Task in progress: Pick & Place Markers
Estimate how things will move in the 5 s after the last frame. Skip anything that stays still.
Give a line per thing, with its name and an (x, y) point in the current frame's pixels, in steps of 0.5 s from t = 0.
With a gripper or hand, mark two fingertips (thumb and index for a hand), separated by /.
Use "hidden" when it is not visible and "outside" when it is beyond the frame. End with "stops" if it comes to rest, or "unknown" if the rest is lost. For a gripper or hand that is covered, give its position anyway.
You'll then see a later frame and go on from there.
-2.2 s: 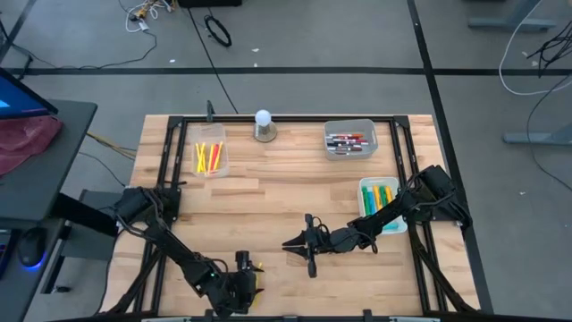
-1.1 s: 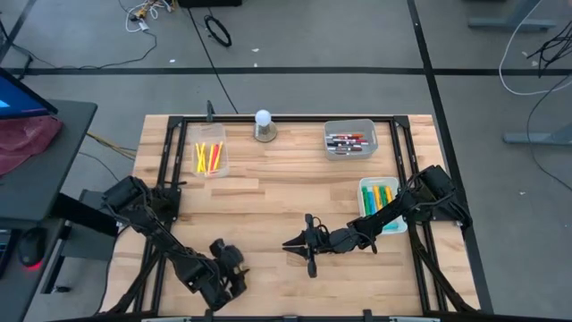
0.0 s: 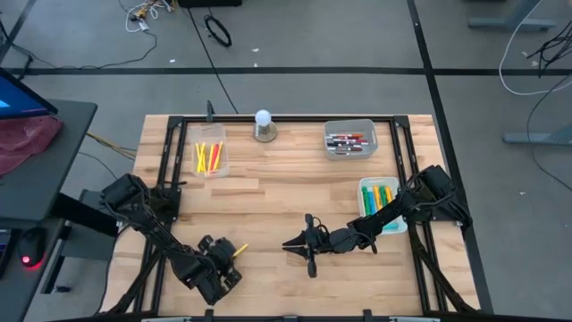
yellow marker: (232, 257) (232, 219) (223, 174) (212, 146) (210, 151) (208, 155) (208, 155) hidden hidden hidden (208, 155)
robot's left gripper: (232, 254)/(234, 256) (240, 229)/(241, 230) (208, 150)/(209, 151) (206, 136)/(208, 136) (210, 147)/(212, 148) (209, 149)/(214, 151) (212, 139)/(219, 144) (229, 151)/(236, 157) (240, 161)/(245, 168) (232, 164)/(237, 169) (227, 161)/(231, 166)
robot's right gripper: (283, 249)/(283, 246) (283, 249)/(283, 246) (283, 249)/(283, 246) (283, 249)/(283, 246) (283, 249)/(283, 246) (283, 249)/(283, 246) (300, 244)/(300, 241) (343, 208)/(342, 205) (356, 188)/(356, 188) (356, 183)/(356, 182) (355, 190)/(355, 190)

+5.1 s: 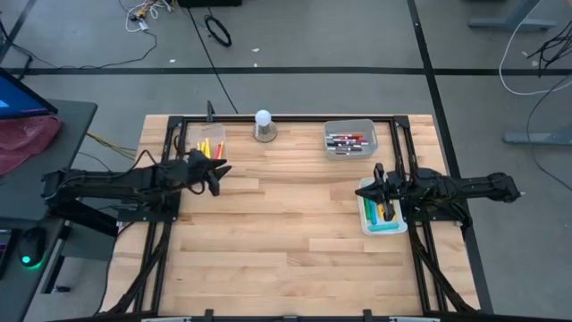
robot's left gripper: (227, 161)/(231, 167) (227, 172)/(227, 172) (224, 187)/(224, 187) stops

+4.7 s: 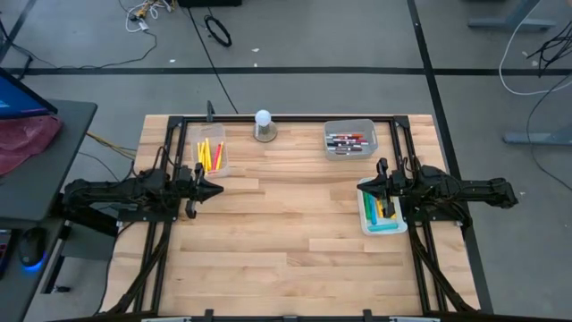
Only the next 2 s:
human hand: outside outside outside (3, 248)/(17, 242) (11, 243)/(23, 232)

